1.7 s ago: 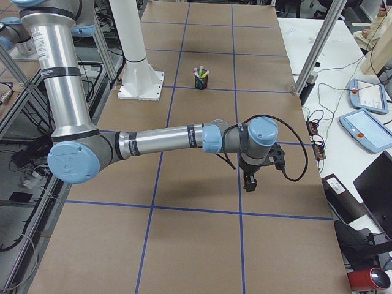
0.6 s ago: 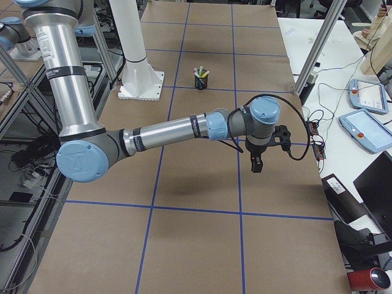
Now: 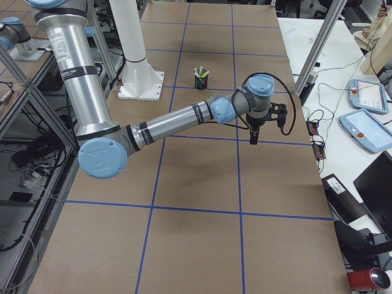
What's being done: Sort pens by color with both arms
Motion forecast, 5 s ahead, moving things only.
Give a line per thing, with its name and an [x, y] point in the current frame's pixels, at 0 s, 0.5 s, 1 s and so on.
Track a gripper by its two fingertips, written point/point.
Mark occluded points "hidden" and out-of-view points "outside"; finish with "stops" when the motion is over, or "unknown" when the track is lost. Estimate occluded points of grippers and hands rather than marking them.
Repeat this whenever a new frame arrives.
robot's right gripper: [254, 126]/[253, 144] [251, 108]/[251, 123] [245, 83]/[247, 96] [236, 69]/[240, 80] [225, 56]/[231, 66] [220, 51]/[227, 60] [218, 50]/[226, 58] [212, 49]/[217, 58] [211, 54]/[211, 63] [206, 60]/[206, 68] [204, 56]/[201, 64]

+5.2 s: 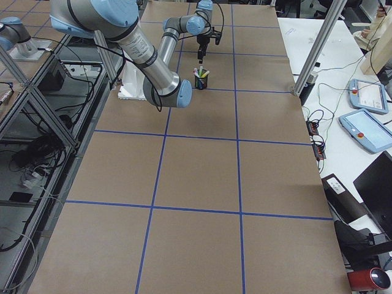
robot's right gripper: [204, 56]/[201, 64] [201, 59]/[196, 65] [201, 63]/[195, 68] [200, 64]/[194, 69] [197, 65]/[191, 70] [196, 67]/[190, 71] stops

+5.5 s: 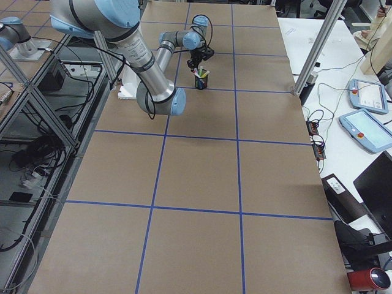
blue marker: [199, 78] [199, 78] [199, 77] [199, 76] [198, 71] [198, 67] [198, 63] [212, 72] [227, 80] [236, 87] [235, 92]
robot's left gripper: outside outside outside outside outside outside outside outside/[225, 0] outside/[228, 3] [229, 7]/[228, 11] [228, 14]/[228, 18]
robot's right gripper: [196, 70]/[192, 72] [196, 70]/[193, 73] [196, 71]/[194, 73] [196, 69]/[194, 70] [194, 64]/[192, 65] [191, 58]/[190, 59] [194, 56]/[192, 57] [204, 61]/[203, 62] [220, 72]/[219, 74] [232, 83]/[231, 85] [233, 85]/[232, 86]

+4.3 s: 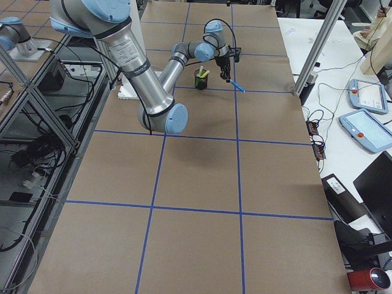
blue marker: [236, 86] [235, 90] [234, 94] stops
robot's left gripper: [229, 3]/[228, 7] [229, 12]/[228, 16] [228, 15]/[228, 18] [228, 16]/[228, 19] [221, 24]/[226, 28] [211, 30]/[220, 34] [201, 38]/[211, 44] [204, 51]/[212, 59] [202, 61]/[208, 70] [195, 67]/[203, 76] [195, 71]/[201, 78]
robot's right gripper: [228, 80]/[228, 82] [234, 83]/[234, 85] [231, 86]/[230, 88] [232, 82]/[231, 89] [232, 84]/[233, 94] [230, 87]/[232, 99] stops

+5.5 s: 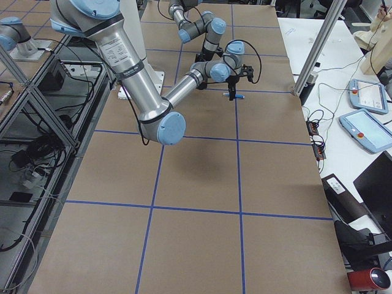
robot's left gripper: [196, 73]/[201, 79] [195, 73]/[200, 79] [193, 74]/[197, 79] [194, 75]/[196, 79] [194, 75]/[196, 78] [194, 75]/[195, 77] [192, 69]/[193, 70] [193, 62]/[194, 63] [210, 56]/[211, 57] [230, 58]/[231, 59] [240, 66]/[240, 67]

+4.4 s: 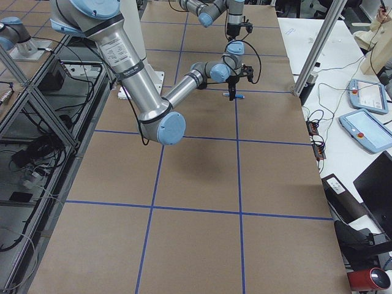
robot's left gripper: [229, 58]/[229, 59] [239, 64]/[239, 65] [235, 74]/[235, 75] [229, 79]/[228, 81] [230, 75]/[229, 80] [236, 58]/[235, 65] [235, 45]/[234, 51] [239, 35]/[237, 42] [243, 28]/[240, 35] [244, 22]/[242, 29] [243, 18]/[241, 25]
robot's right gripper: [230, 89]/[231, 100] [230, 88]/[231, 100] [231, 87]/[232, 99] [233, 86]/[234, 98] [233, 84]/[234, 96] [236, 73]/[234, 85] [235, 65]/[229, 76] [231, 60]/[221, 69] [219, 58]/[210, 67] [216, 60]/[204, 66] [211, 63]/[199, 67]

